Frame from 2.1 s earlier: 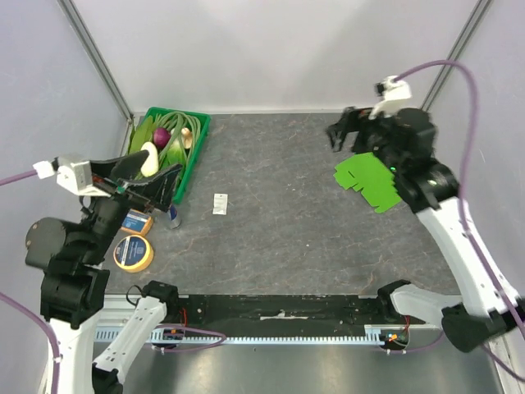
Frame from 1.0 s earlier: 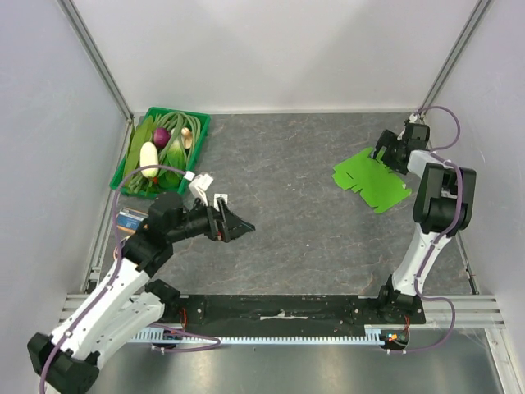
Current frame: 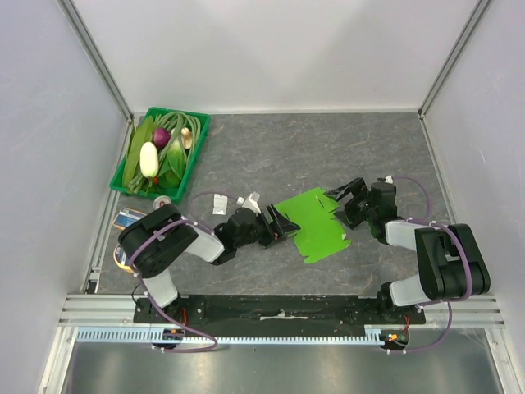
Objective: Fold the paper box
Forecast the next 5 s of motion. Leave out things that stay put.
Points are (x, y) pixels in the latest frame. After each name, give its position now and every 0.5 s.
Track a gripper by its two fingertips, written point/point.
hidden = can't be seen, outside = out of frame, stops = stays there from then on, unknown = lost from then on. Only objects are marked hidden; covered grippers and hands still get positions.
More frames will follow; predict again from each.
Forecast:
green paper box: (313, 224) (309, 224) (304, 225) (298, 222) (292, 217) (286, 212) (265, 204) (249, 201) (264, 188) (298, 157) (290, 164)
robot's left gripper: (286, 236)/(298, 227) (286, 232)/(294, 224) (283, 231)/(292, 222) (287, 236)/(294, 230) (293, 244)/(299, 239) (289, 229)/(289, 229) (249, 194)/(249, 194) (244, 209)/(244, 209) (218, 196)/(229, 185) (217, 196)/(227, 190) (252, 188)/(257, 182)
robot's right gripper: (325, 194)/(334, 213) (325, 195)/(333, 214) (313, 202)/(327, 215) (310, 206)/(325, 218) (310, 204)/(323, 217) (306, 206)/(328, 208) (261, 236)/(276, 210) (259, 217)/(267, 208) (277, 205)/(277, 205) (314, 173)/(314, 173) (308, 185)/(308, 185)

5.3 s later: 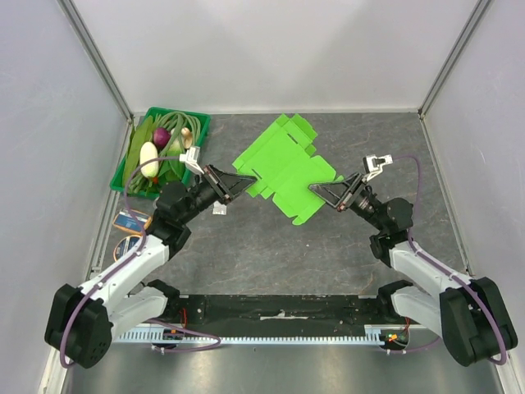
green paper box: (286, 168) (267, 194) (267, 226) (268, 227) (264, 211) (260, 207) (259, 206) (254, 203) (259, 201) (265, 203) (268, 211)
robot's left gripper: (254, 178)/(255, 177) (241, 196)/(241, 196) (242, 218)/(242, 218) (232, 209)/(240, 217) (233, 165)/(245, 169) (256, 147)/(270, 148) (266, 153)/(278, 154) (268, 170)/(280, 171) (205, 175)/(219, 173) (226, 176)/(233, 175) (236, 182)/(240, 183)
robot's right gripper: (310, 185)/(309, 185) (308, 165)/(328, 153) (266, 203)/(265, 188) (269, 205)/(269, 205) (276, 185)/(276, 185) (275, 184)/(275, 184) (275, 180)/(275, 180) (272, 178)/(272, 178) (283, 175)/(283, 175) stops

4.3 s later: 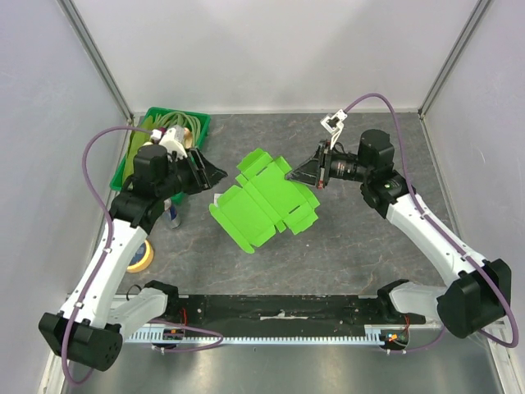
green paper box: (264, 200) (267, 208) (269, 215) (280, 228) (286, 242) (283, 241) (282, 240) (281, 237) (279, 231) stops
robot's left gripper: (214, 176)/(226, 173) (234, 179)/(238, 180) (242, 189)/(249, 190) (229, 201)/(240, 201) (249, 203)/(257, 203) (274, 205)/(280, 207) (273, 201)/(278, 203) (276, 199)/(276, 199) (262, 197)/(262, 197) stops
robot's right gripper: (286, 176)/(286, 176) (286, 176)/(286, 176) (284, 175)/(284, 175) (290, 196)/(290, 196) (296, 214)/(296, 214) (292, 212)/(292, 212) (291, 212)/(291, 212) (290, 210)/(297, 204) (290, 193)/(309, 200) (282, 194)/(285, 204) (285, 194)/(286, 204)

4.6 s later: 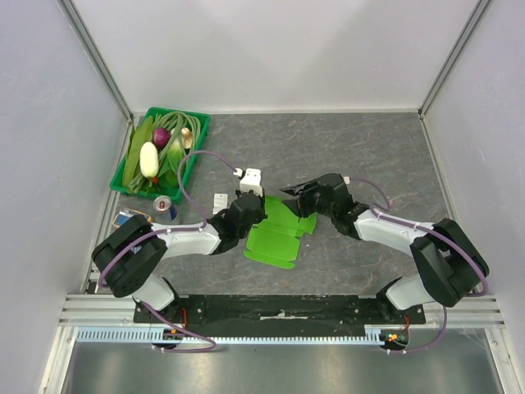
green paper box: (278, 230) (281, 229) (285, 228) (288, 227) (293, 235) (295, 233) (299, 237) (301, 236) (290, 217) (291, 222) (293, 225)
robot's left gripper: (263, 196)/(263, 196) (264, 196)/(264, 196) (266, 197)/(266, 197) (261, 201)/(270, 203) (236, 205)/(239, 205) (255, 207)/(258, 207) (267, 213)/(268, 213) (263, 216)/(267, 216) (254, 205)/(260, 205) (253, 213)/(258, 214) (255, 219)/(263, 220)
robot's right gripper: (282, 190)/(284, 200) (286, 195)/(287, 206) (285, 198)/(286, 204) (285, 199)/(285, 199) (292, 208)/(292, 208) (290, 196)/(290, 196) (294, 211)/(294, 211) (291, 208)/(291, 208) (280, 194)/(280, 194) (278, 200)/(278, 200) (280, 202)/(280, 202)

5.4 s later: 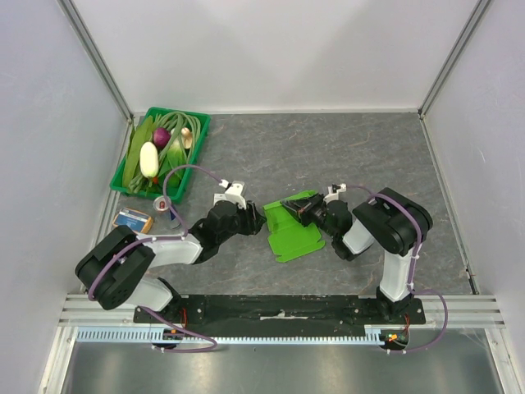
green paper box: (294, 226) (291, 217) (288, 214) (287, 218) (289, 219) (293, 222) (297, 226) (299, 230) (299, 228) (294, 220) (290, 217)
robot's left gripper: (256, 216)/(265, 218) (259, 212)/(268, 214) (260, 211)/(266, 212) (242, 216)/(250, 218) (243, 214)/(252, 217) (256, 213)/(263, 216) (261, 215)/(269, 219) (265, 218)/(273, 222) (264, 218)/(274, 223) (263, 213)/(273, 218) (260, 210)/(270, 213)

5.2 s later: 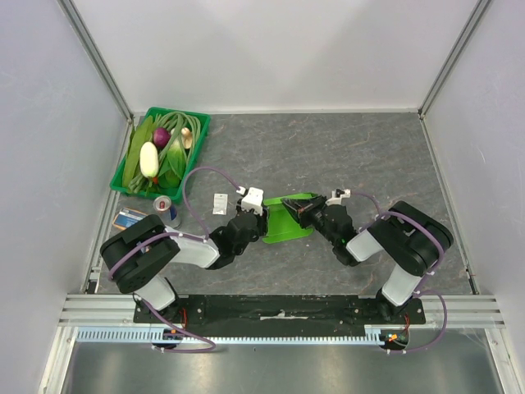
robot's left gripper: (257, 209)/(268, 213) (257, 203)/(266, 205) (262, 199)/(262, 199) (263, 196)/(263, 196) (250, 213)/(261, 216) (251, 214)/(258, 216) (261, 202)/(264, 204) (264, 196)/(264, 196) (262, 193)/(262, 193) (258, 207)/(262, 207) (234, 199)/(247, 199)
robot's right gripper: (282, 201)/(282, 201) (278, 200)/(278, 200) (279, 200)/(279, 200) (281, 198)/(281, 198) (279, 201)/(279, 201) (280, 201)/(280, 201) (280, 201)/(280, 201) (280, 200)/(280, 200) (279, 205)/(279, 205) (287, 198)/(290, 210) (307, 187)/(325, 192)

